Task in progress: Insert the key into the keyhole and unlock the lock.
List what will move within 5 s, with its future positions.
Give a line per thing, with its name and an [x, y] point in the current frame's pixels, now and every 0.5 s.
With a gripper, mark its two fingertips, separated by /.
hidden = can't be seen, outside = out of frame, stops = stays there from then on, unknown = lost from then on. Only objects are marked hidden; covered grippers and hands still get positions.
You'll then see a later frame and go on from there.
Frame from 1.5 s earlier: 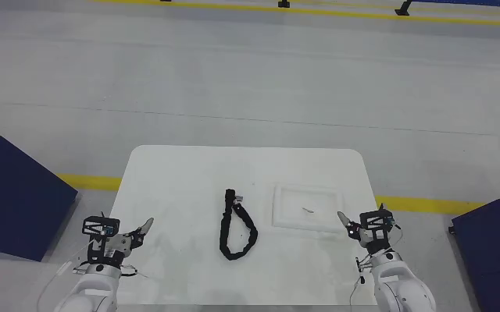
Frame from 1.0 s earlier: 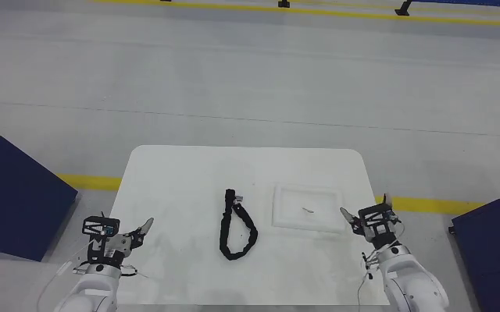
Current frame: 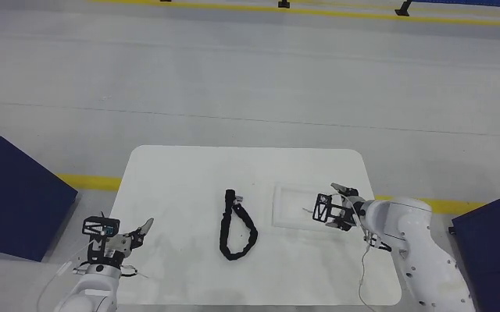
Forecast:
small silver key: [309, 210] [309, 210] [309, 210] [309, 210] hidden hidden [325, 220] stops
robot's left gripper: [103, 214]/[154, 220] [103, 214]/[154, 220] [103, 214]/[154, 220] [103, 213]/[154, 220] [103, 214]/[154, 220] [103, 213]/[154, 220] [103, 214]/[154, 220] [103, 213]/[154, 220] [102, 213]/[153, 219] [163, 177]/[204, 202] [200, 173]/[231, 201]
robot's right gripper: [326, 228]/[337, 183] [316, 233]/[323, 190] [310, 222]/[316, 195] [310, 218]/[313, 202] [309, 212]/[309, 211] [311, 201]/[312, 200] [329, 218]/[330, 217] [332, 221]/[332, 221] stops

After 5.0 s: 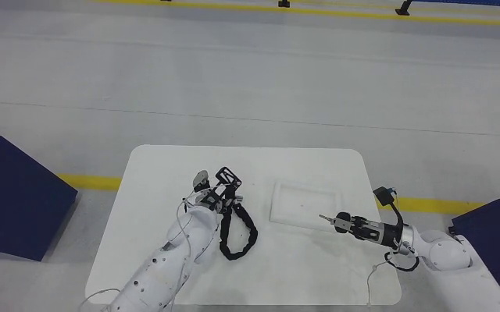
black chain lock: [237, 225] [237, 225] [237, 225] [237, 225] [237, 225] [236, 225] [234, 223] [234, 222] [229, 217] [232, 215] [241, 225]
robot's left gripper: [200, 173]/[231, 201] [209, 175]/[237, 201] [207, 177]/[232, 202] [208, 179]/[232, 206] [210, 186]/[223, 200] [213, 192]/[223, 201] [211, 192]/[220, 199] [215, 194]/[216, 194] [216, 182]/[216, 183] [216, 181]/[217, 182] [238, 202]/[239, 203]

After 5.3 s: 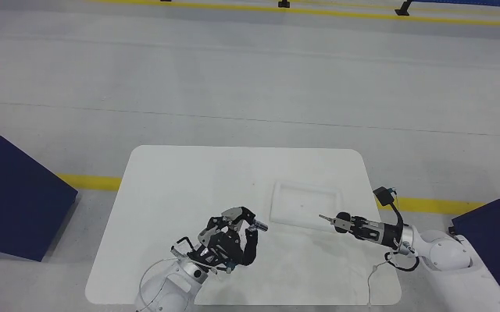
small silver key: [328, 219] [328, 219] [328, 219] [328, 219] [326, 220] [316, 224] [304, 229] [295, 231] [293, 231] [291, 231] [286, 227]
black chain lock: [247, 234] [253, 235] [259, 234] [244, 220] [236, 218] [238, 223] [241, 224] [243, 223] [247, 225] stops
robot's left gripper: [242, 208]/[243, 208] [243, 208]/[244, 209] [250, 209]/[251, 210] [236, 195]/[237, 196] [223, 195]/[224, 196] [227, 201]/[228, 202] [226, 203]/[227, 204] [233, 200]/[234, 201] [238, 205]/[239, 205] stops
robot's right gripper: [332, 221]/[332, 220] [332, 221]/[332, 220] [332, 221]/[332, 220] [332, 221]/[332, 220] [332, 221]/[332, 220] [319, 226]/[318, 226] [309, 233]/[309, 233] [298, 231]/[298, 231] [298, 231]/[298, 231] [298, 231]/[298, 231] [293, 227]/[293, 227]

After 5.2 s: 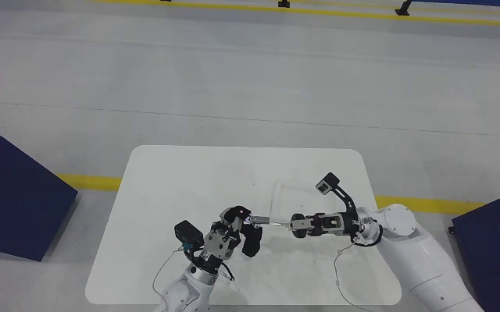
small silver key: [284, 225] [280, 222] [279, 223] [278, 223] [277, 223] [275, 222] [274, 222] [272, 219] stops
robot's right gripper: [289, 225]/[289, 225] [287, 222]/[286, 222] [285, 222]/[285, 222] [284, 223]/[284, 223] [283, 222]/[283, 222] [281, 223]/[280, 223] [279, 222]/[279, 222] [275, 220]/[275, 220] [273, 215]/[273, 215] [269, 220]/[269, 220] [268, 221]/[268, 221]

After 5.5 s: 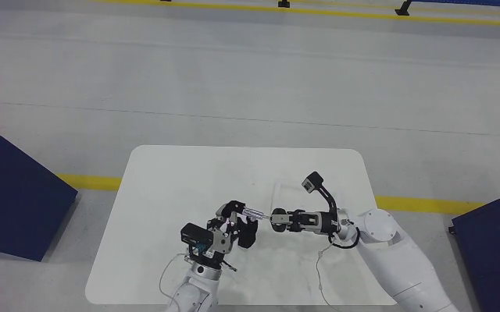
robot's right gripper: [269, 218]/[269, 218] [267, 220]/[267, 220] [264, 222]/[264, 222] [267, 219]/[265, 224] [287, 212]/[280, 222] [275, 211]/[274, 214] [273, 211]/[273, 211] [269, 216]/[269, 216] [269, 221]/[269, 221] [265, 221]/[265, 221] [269, 224]/[269, 224]

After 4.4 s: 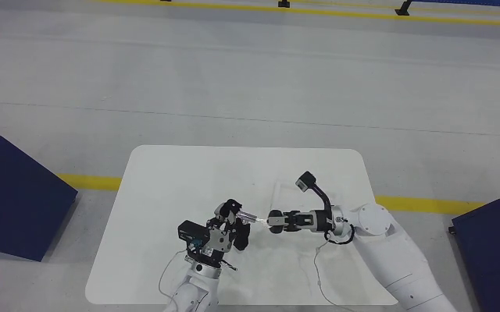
small silver key: [263, 222] [266, 223] [269, 222] [268, 221] [268, 217] [268, 215] [269, 213] [269, 212] [268, 209] [262, 204] [256, 198]
black chain lock: [239, 223] [240, 222] [243, 223] [242, 222] [242, 222] [242, 221] [241, 224] [240, 230] [238, 235] stops
robot's right gripper: [266, 221]/[266, 221] [268, 223]/[268, 223] [271, 222]/[271, 222] [270, 221]/[269, 222] [272, 218]/[272, 218] [268, 213]/[268, 213] [269, 213]/[269, 213] [270, 210]/[270, 211] [270, 209]/[270, 210] [271, 208]/[270, 216] [299, 181]/[289, 232]

